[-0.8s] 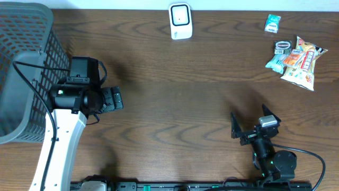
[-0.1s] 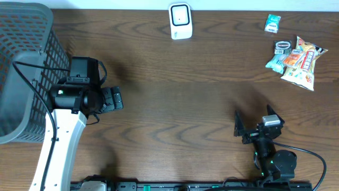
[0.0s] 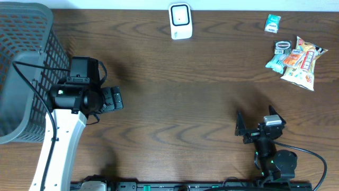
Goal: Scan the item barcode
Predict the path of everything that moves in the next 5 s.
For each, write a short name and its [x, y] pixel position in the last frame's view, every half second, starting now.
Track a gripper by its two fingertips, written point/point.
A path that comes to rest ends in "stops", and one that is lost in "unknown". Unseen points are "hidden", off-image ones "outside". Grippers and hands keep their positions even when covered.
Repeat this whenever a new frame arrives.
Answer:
robot's left gripper: [89, 107]/[117, 101] [89, 107]/[117, 101] [89, 107]/[117, 101] [89, 107]/[117, 101] [89, 107]/[117, 101] [93, 102]/[121, 97] [102, 106]/[129, 110] [101, 111]/[129, 116] [99, 107]/[125, 109] [97, 108]/[124, 110] [96, 108]/[123, 110]

